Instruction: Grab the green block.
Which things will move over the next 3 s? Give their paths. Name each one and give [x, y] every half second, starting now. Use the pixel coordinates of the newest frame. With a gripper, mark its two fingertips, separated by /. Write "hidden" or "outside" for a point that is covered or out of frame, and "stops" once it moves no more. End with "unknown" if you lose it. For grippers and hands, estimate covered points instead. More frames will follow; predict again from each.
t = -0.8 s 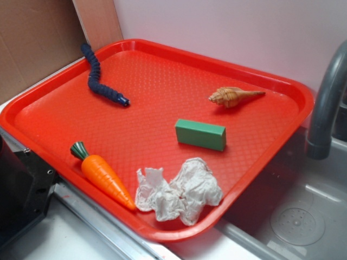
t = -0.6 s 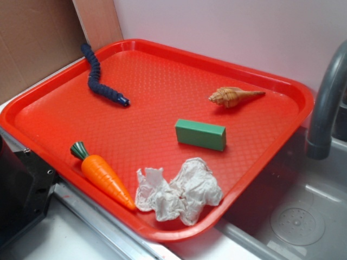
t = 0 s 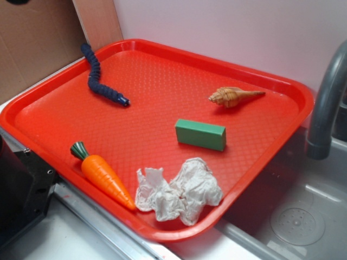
green block: [201, 135] [201, 135] [201, 135] [201, 135] [200, 135] [197, 129] [189, 108]
robot's right gripper: outside/[37, 9] [90, 19]/[89, 42] [161, 63]/[153, 91] [194, 107]/[189, 140] [197, 129]/[192, 157] [198, 139]/[195, 155] [153, 81]/[157, 93]

